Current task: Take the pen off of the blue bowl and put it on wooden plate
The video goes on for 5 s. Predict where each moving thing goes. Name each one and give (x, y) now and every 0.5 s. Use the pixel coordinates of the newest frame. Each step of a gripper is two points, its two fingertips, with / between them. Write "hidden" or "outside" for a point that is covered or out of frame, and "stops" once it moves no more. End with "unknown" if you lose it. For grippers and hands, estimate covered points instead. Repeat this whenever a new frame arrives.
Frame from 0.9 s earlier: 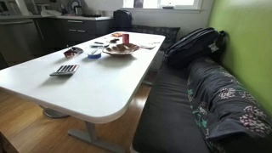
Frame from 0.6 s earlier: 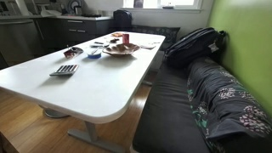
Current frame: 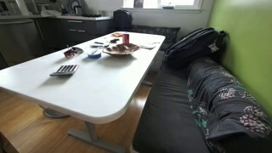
pen: (95, 51) (95, 51) (95, 51) (95, 51) (95, 51) (95, 51) (95, 51) (96, 49) (99, 44) (108, 44) (114, 47)
gripper: outside (79, 1)/(64, 7) (82, 9)/(69, 13) (91, 36)/(79, 36) (99, 47)/(87, 46) (99, 48)/(89, 47) (98, 52)/(92, 51) (97, 51)/(95, 50) (100, 41)/(98, 41) (111, 44)/(110, 44) (117, 42)/(116, 41)

